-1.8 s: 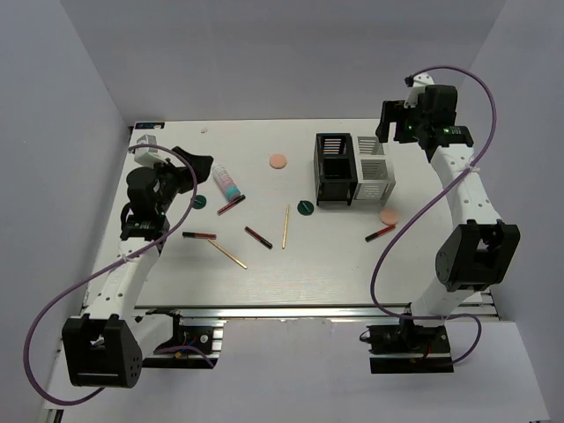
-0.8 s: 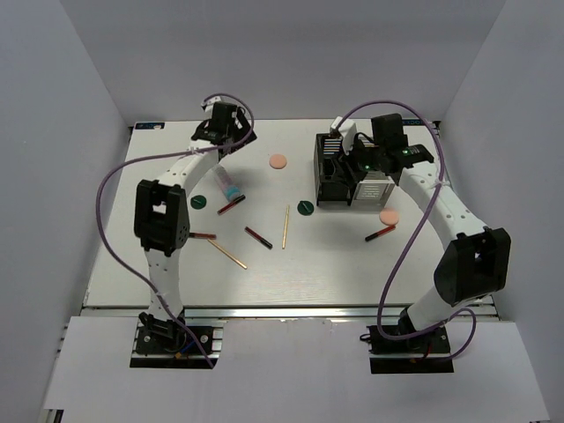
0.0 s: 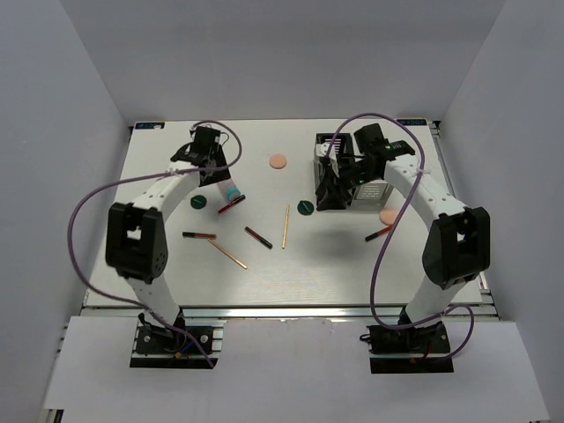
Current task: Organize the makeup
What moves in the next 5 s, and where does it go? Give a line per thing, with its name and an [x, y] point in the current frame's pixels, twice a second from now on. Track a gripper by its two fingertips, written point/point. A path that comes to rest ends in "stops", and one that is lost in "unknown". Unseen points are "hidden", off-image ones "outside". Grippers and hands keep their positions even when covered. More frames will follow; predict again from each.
red lip gloss tube with black cap: [231, 204] [231, 204] [232, 205] [238, 199] [272, 149] [320, 115] [341, 126] hidden [333, 152] stops
robot's left gripper: [211, 181]/[225, 177] [228, 202]/[242, 208] [229, 200]/[241, 207] [235, 207]/[236, 208] [264, 147]/[266, 148] [326, 122]/[327, 123] [336, 131]/[339, 134] [333, 131]/[339, 135] [303, 102]/[309, 104] [215, 165]/[232, 156] [187, 197]/[199, 181]
robot's right gripper: [316, 208]/[315, 194] [314, 211]/[312, 197] [314, 215]/[313, 201] [314, 214]/[313, 200] [328, 167]/[328, 167] [367, 135]/[367, 135] [364, 145]/[364, 145] [354, 169]/[360, 160] [364, 218]/[362, 193] [383, 244]/[377, 221] [378, 241]/[373, 227]

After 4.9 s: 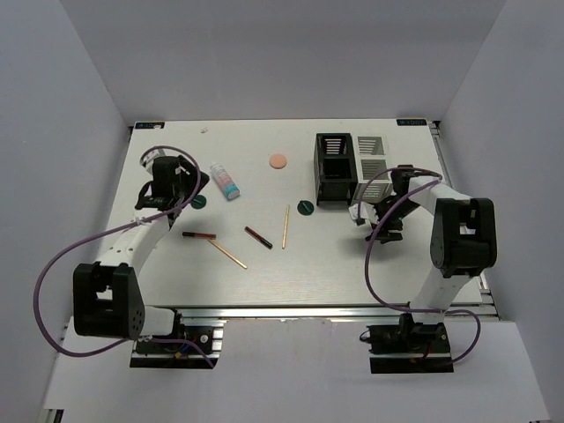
bright red lip gloss tube with black cap: [380, 234] [372, 235] [356, 211] [334, 151] [335, 135] [336, 148] hidden hidden [336, 152] stops
brick red lip gloss tube with black cap: [199, 235] [199, 235] [199, 235] [199, 235] [199, 235] [201, 232] [203, 229] [223, 199] [281, 140] [316, 138] [333, 150]
robot's left gripper: [193, 190]/[207, 176] [185, 213]/[192, 197] [183, 227]/[184, 215] [187, 238]/[189, 226] [189, 243]/[191, 230] [192, 241]/[194, 229] [195, 230]/[196, 227] [201, 202]/[202, 199] [285, 127]/[287, 126] [321, 115]/[323, 116] [324, 118]/[335, 120]
robot's right gripper: [380, 242]/[374, 224] [372, 239]/[370, 236] [348, 221]/[347, 219] [327, 139]/[328, 136] [328, 125]/[330, 124] [324, 132]/[340, 121] [325, 138]/[341, 122] [328, 141]/[328, 141] [338, 137]/[338, 137] [349, 148]/[349, 148] [342, 159]/[349, 150]

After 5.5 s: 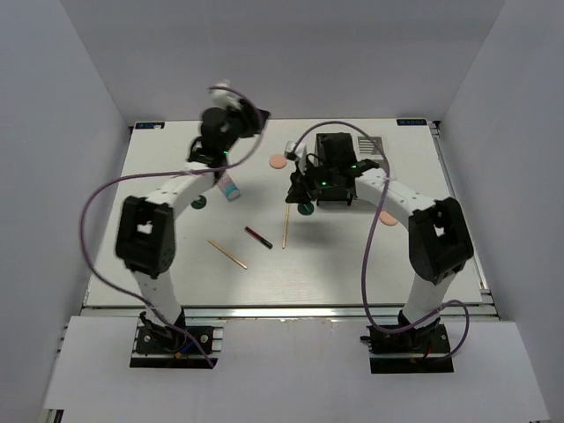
dark red lip gloss tube with black cap: [258, 237] [258, 237] [260, 236] [261, 234] [258, 224] [272, 181] [320, 131] [330, 137] [333, 143] [335, 149] [336, 151]
robot's left gripper: [260, 114]/[270, 113] [203, 162]/[224, 154] [188, 179]/[211, 169] [189, 189]/[212, 178] [193, 211]/[213, 197] [197, 221]/[212, 206] [201, 220]/[215, 203] [202, 224]/[215, 207] [200, 231]/[210, 217] [202, 236]/[210, 224] [207, 250]/[218, 236]
robot's right gripper: [286, 200]/[288, 192] [260, 224]/[270, 206] [249, 237]/[257, 222] [254, 232]/[257, 226] [255, 232]/[255, 231] [258, 167]/[258, 166] [317, 121]/[318, 121] [328, 127]/[329, 127] [321, 140]/[340, 127] [337, 126]/[342, 122] [327, 163]/[333, 151]

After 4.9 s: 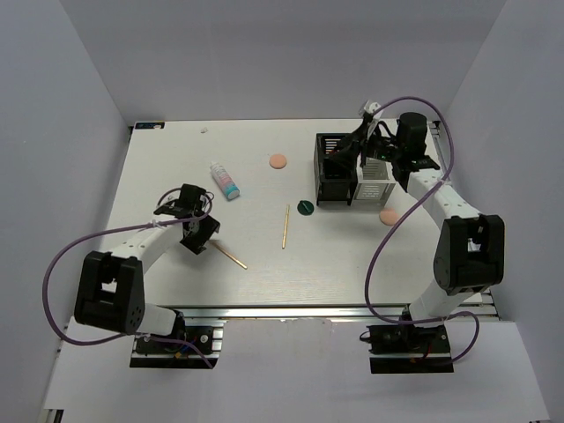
thin gold makeup pencil: [227, 254] [227, 254] [233, 244] [247, 209] [303, 137] [336, 147] [341, 170] hidden [341, 170] stops
robot's left gripper: [205, 247]/[216, 232] [214, 248]/[225, 238] [220, 244]/[220, 244] [240, 195]/[240, 195] [301, 122]/[301, 122] [335, 133]/[337, 133] [329, 133]/[329, 133] [220, 144]/[240, 136] [194, 175]/[216, 163] [193, 184]/[216, 172] [188, 193]/[209, 179]
robot's right gripper: [329, 155]/[336, 143] [326, 173]/[332, 159] [326, 174]/[332, 161] [334, 161]/[337, 158] [369, 137]/[369, 137] [369, 151]/[371, 150] [349, 172]/[349, 171] [278, 225]/[286, 219] [274, 213]/[288, 209] [282, 220]/[290, 218] [283, 216]/[283, 216]

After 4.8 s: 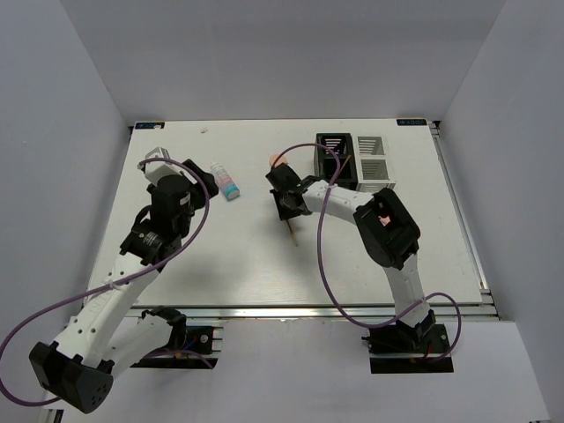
thin gold makeup pencil: [289, 226] [278, 220] [300, 192] [324, 164] [332, 167] [332, 172] stops
pink and teal bottle with white cap: [225, 181] [225, 181] [225, 181] [225, 181] [225, 181] [225, 181] [225, 181] [224, 182] [238, 183] [262, 174] [282, 168]
robot's left gripper: [189, 188]/[211, 175] [189, 200]/[210, 186] [191, 206]/[211, 192] [194, 208]/[213, 192] [196, 213]/[213, 196] [193, 212]/[207, 193] [208, 175]/[225, 160] [220, 186]/[231, 178] [227, 189]/[239, 184] [267, 169]/[277, 171] [282, 168]/[292, 171]
robot's right gripper: [286, 217]/[286, 217] [272, 212]/[272, 212] [310, 134]/[310, 134] [328, 141]/[328, 141] [331, 151]/[337, 143] [338, 153]/[351, 129] [343, 171]/[357, 149] [343, 177]/[357, 155] [345, 165]/[354, 155] [293, 162]/[302, 160] [280, 154]/[289, 157]

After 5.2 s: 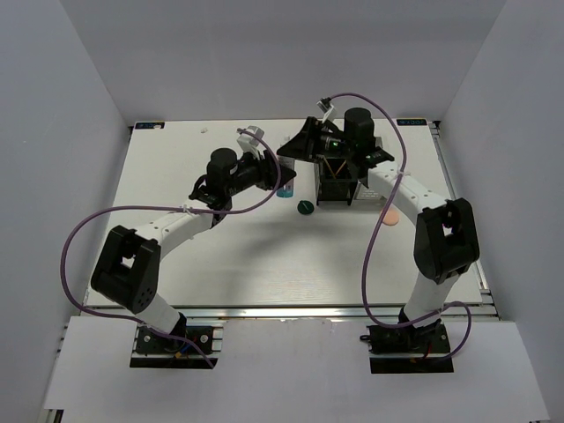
pink and teal bottle with white cap: [285, 169] [292, 166] [324, 152] [359, 137] [373, 143] [373, 148] stops
dark green round puff: hidden hidden hidden [198, 202] [198, 202] [198, 202] [199, 201] [202, 199] [315, 141] [370, 158] hidden
robot's left gripper: [286, 169]/[296, 173] [288, 167]/[299, 171] [255, 154]/[272, 152] [197, 187]/[214, 171] [182, 209]/[198, 188] [186, 206]/[199, 192] [191, 206]/[201, 197] [204, 201]/[204, 201] [328, 128]/[328, 128] [380, 157]/[380, 157] [374, 155]/[386, 160]
robot's right gripper: [276, 152]/[285, 154] [276, 154]/[284, 153] [344, 120]/[355, 119] [368, 105]/[382, 105] [364, 126]/[378, 125] [361, 127]/[384, 125] [370, 135]/[395, 132] [375, 150]/[394, 142] [396, 181]/[396, 181] [402, 196]/[402, 196] [395, 202]/[406, 201]

